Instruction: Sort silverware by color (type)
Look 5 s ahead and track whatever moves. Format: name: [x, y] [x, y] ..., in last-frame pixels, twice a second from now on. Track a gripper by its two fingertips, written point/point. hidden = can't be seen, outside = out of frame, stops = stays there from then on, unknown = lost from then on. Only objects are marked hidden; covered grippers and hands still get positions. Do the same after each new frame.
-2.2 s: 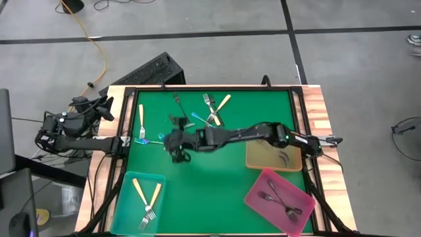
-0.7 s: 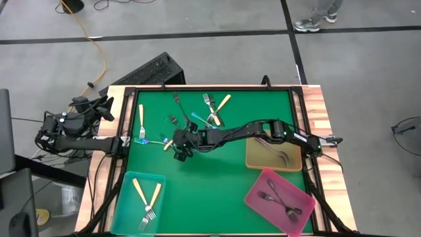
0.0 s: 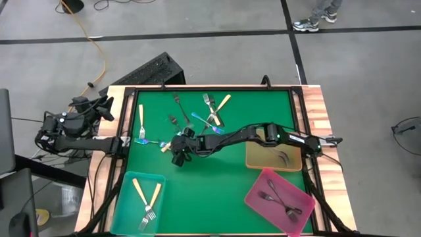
iridescent fork: [174, 150] [176, 149] [176, 149] [176, 149] [174, 151] [174, 149] [166, 136] [188, 106] [225, 99] [245, 115] [261, 135]
robot's right gripper: [173, 150]/[177, 142] [172, 148]/[175, 140] [171, 152]/[174, 144] [175, 154]/[178, 147] [176, 153]/[176, 152] [173, 149]/[174, 148] [169, 137]/[169, 135] [188, 101]/[188, 100] [230, 96]/[230, 95] [257, 118]/[257, 117] [264, 134]/[265, 133]

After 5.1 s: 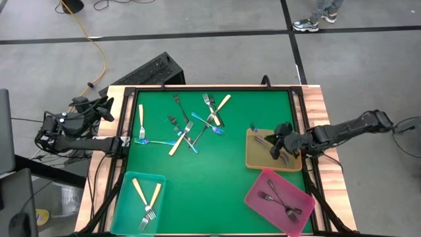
iridescent fork: [264, 139] [267, 146] [268, 148] [269, 150] [270, 151] stops
black fork: [280, 202] [280, 202] [281, 202] [282, 202] [285, 199] [287, 194] [287, 194] [285, 194] [283, 195] stops
black fork: [282, 201] [282, 201] [283, 200] [285, 200] [286, 197] [287, 192] [287, 192] [286, 193] [283, 194] stops
robot's right gripper: [264, 138]/[265, 137] [267, 148]/[268, 147] [267, 153]/[268, 152] [268, 155]/[269, 154] [272, 154]/[273, 153] [273, 154]/[274, 153] [273, 154]/[275, 152] [272, 154]/[275, 152] [271, 153]/[274, 151] [270, 153]/[272, 151] [253, 158]/[255, 154]

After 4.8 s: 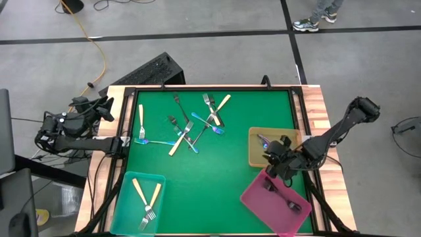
black fork: [216, 111] [216, 111] [216, 111] [216, 111] [216, 111] [216, 111] [216, 111] [216, 111] [216, 112] [213, 115] [211, 119]
wooden-handled fork: [212, 110] [212, 110] [212, 110] [212, 110] [212, 110] [212, 110] [211, 108] [210, 107] [209, 107] [207, 109] [204, 113]
robot's right gripper: [262, 156]/[264, 152] [245, 151]/[246, 147] [226, 130]/[228, 127] [214, 113]/[216, 110] [215, 113]/[221, 107] [218, 115]/[224, 110] [216, 117]/[223, 112] [218, 117]/[224, 112] [220, 118]/[222, 116] [218, 122]/[219, 122] [213, 129]/[213, 129]

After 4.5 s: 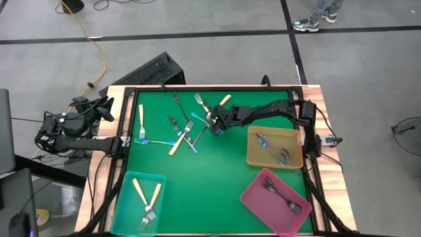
iridescent fork: [208, 123] [205, 125] [203, 126] [203, 126] [203, 126] [203, 126] [203, 126] [201, 127] stops
black fork: [201, 134] [197, 137] [195, 138] stops
robot's right gripper: [218, 122]/[219, 122] [213, 129]/[213, 129] [206, 129]/[206, 128] [213, 123]/[217, 119] [210, 122]/[215, 117] [210, 123]/[214, 118] [212, 124]/[216, 119] [210, 124]/[215, 120] [208, 129]/[213, 124] [213, 128]/[214, 127] [214, 128]/[214, 128]

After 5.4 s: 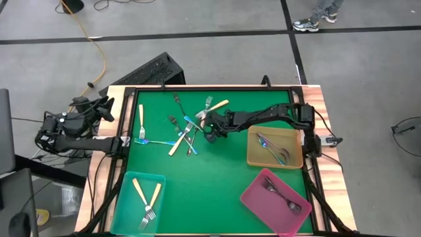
iridescent fork: [199, 128] [199, 128] [197, 129] [196, 130] [195, 132] stops
black fork: [209, 122] [210, 122] [208, 122] [207, 122] [206, 122] [207, 119] [206, 113] [218, 125] [240, 149] [258, 170] [274, 189]
wooden-handled fork: [205, 114] [214, 112] stops
robot's right gripper: [213, 126]/[213, 126] [210, 122]/[210, 122] [210, 126]/[214, 121] [213, 131]/[216, 125] [215, 129]/[216, 129] [214, 124]/[214, 124] [211, 119]/[211, 118] [220, 123]/[220, 123] [247, 154]/[247, 154] [270, 183]/[270, 183] [283, 200]/[283, 199]

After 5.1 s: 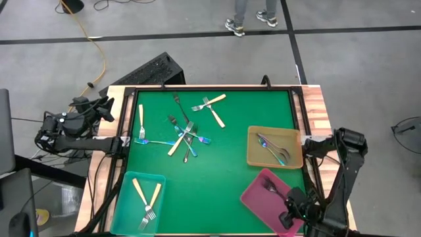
black fork: [277, 193] [274, 197] [271, 201] [270, 201] [270, 201] [269, 201] [269, 201] stops
robot's right gripper: [285, 202]/[285, 202] [282, 207]/[282, 207] [280, 210]/[280, 210] [279, 211]/[280, 211] [278, 212]/[278, 211] [277, 210]/[278, 210] [278, 210]/[278, 210] [277, 211]/[278, 210] [275, 208]/[276, 207] stops

